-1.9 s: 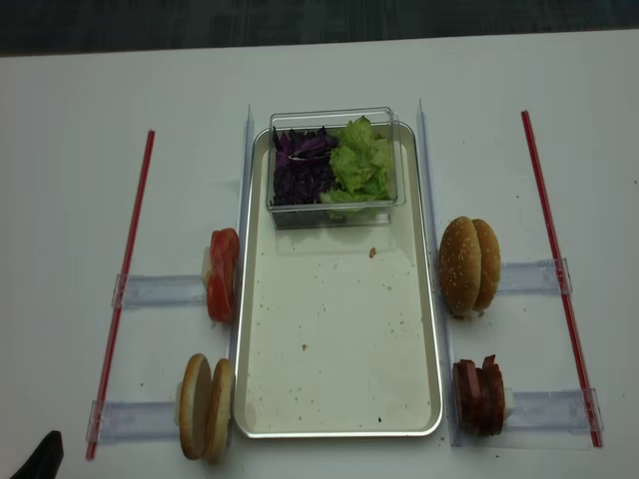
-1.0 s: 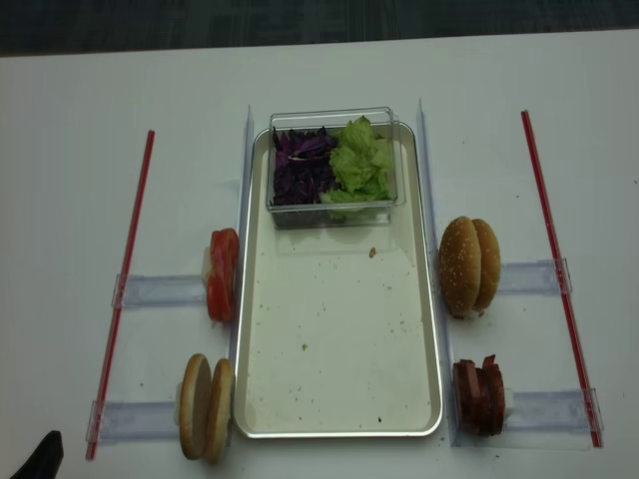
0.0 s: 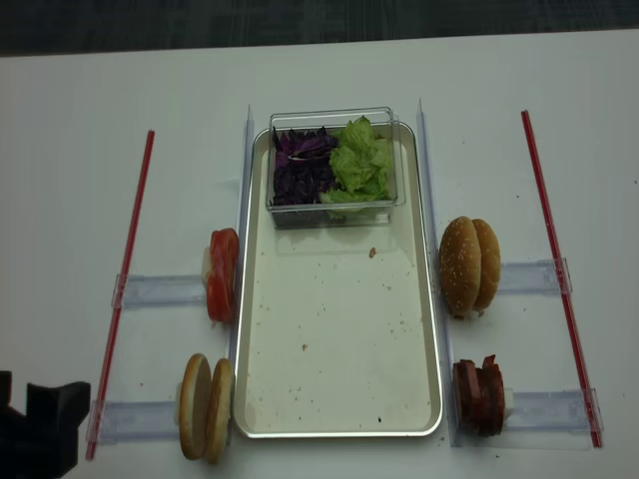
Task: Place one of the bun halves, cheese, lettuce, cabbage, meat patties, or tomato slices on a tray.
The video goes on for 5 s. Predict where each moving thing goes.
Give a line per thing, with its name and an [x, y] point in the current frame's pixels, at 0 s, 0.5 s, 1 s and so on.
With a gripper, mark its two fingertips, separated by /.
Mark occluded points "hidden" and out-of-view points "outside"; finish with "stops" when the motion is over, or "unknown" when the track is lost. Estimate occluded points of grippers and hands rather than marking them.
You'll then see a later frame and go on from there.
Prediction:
black gripper: [86, 385]/[8, 381] [114, 357]/[45, 360] [123, 363]/[55, 366] [131, 369]/[65, 372] [144, 377]/[79, 379] [175, 403]/[112, 400] [208, 437]/[146, 429] [242, 459]/[181, 443] [260, 438]/[202, 424] [263, 425]/[206, 409] [264, 419]/[207, 403]

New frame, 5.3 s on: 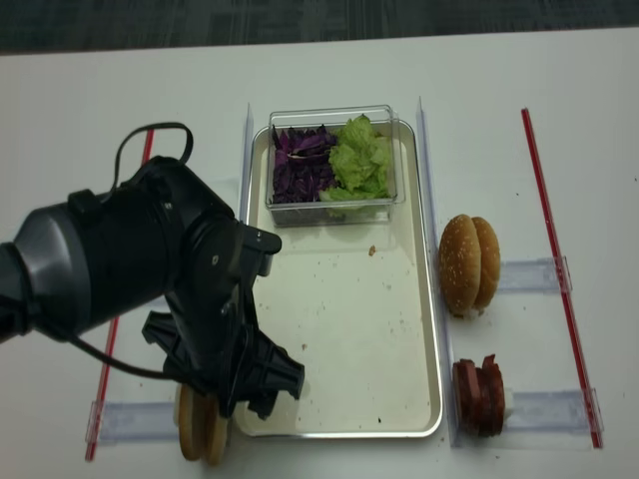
plain bottom bun half: [219, 411] [219, 411] [219, 411] [219, 411] [219, 411] [219, 411] [219, 412] [216, 412] [213, 411] [214, 407] [230, 386]
black gripper: [265, 417]/[208, 401] [264, 411]/[208, 394] [259, 416]/[204, 401] [257, 417]/[206, 405] [252, 420]/[208, 410] [249, 418]/[207, 409] [249, 425]/[206, 413] [240, 423]/[204, 413] [229, 418]/[202, 410] [223, 409]/[203, 404] [239, 387]/[220, 382]

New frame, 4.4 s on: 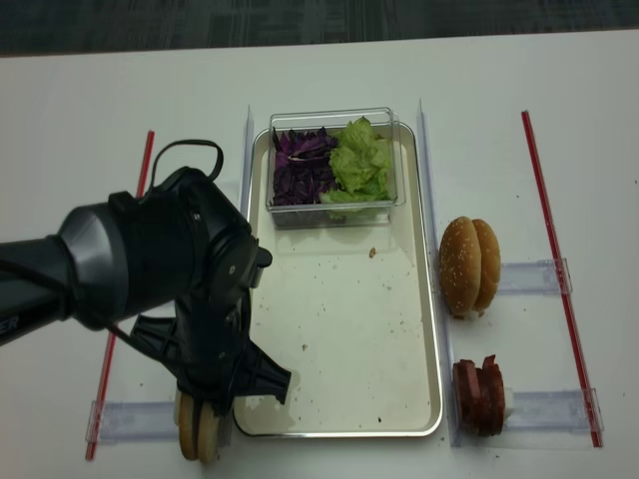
plain bottom bun half: [211, 411] [227, 390] [244, 370] [260, 349] [275, 346] [303, 335] [321, 329] [326, 330] stops
black gripper: [220, 413]/[200, 408] [235, 391]/[216, 386] [251, 369]/[233, 364] [267, 347]/[250, 342] [278, 346]/[263, 340] [303, 334]/[290, 331] [320, 329]/[308, 328] [323, 329]/[313, 329] stops

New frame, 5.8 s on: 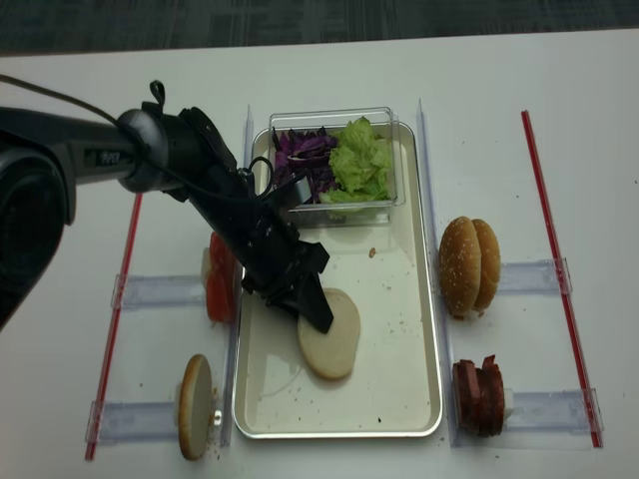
black gripper: [326, 332]/[315, 334] [327, 327]/[310, 329] [327, 315]/[304, 317] [319, 282]/[294, 280] [316, 274]/[289, 271] [302, 250]/[271, 245] [275, 223]/[236, 216] [228, 193]/[177, 182] [185, 177]/[130, 168] [146, 169]/[90, 166] [138, 166]/[84, 165]

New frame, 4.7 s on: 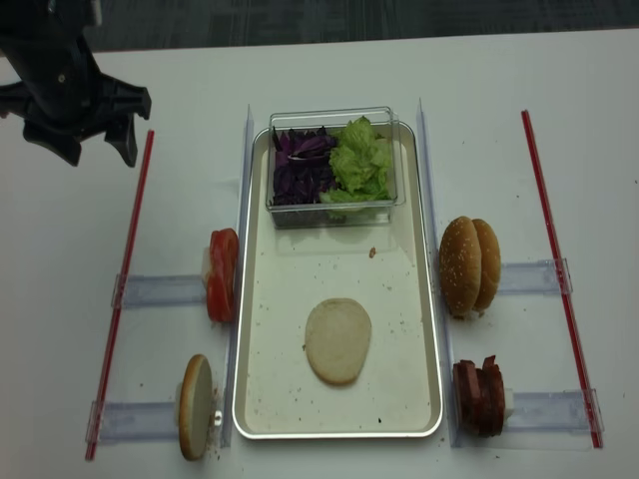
black gripper: [132, 166]/[76, 165] [138, 162]/[83, 161] [127, 142]/[68, 141] [102, 208]/[46, 208] [78, 275]/[23, 275] [54, 342]/[1, 342] [66, 377]/[2, 373] [79, 411]/[5, 403] [84, 422]/[6, 413] [84, 422]/[6, 413] [70, 430]/[2, 423]

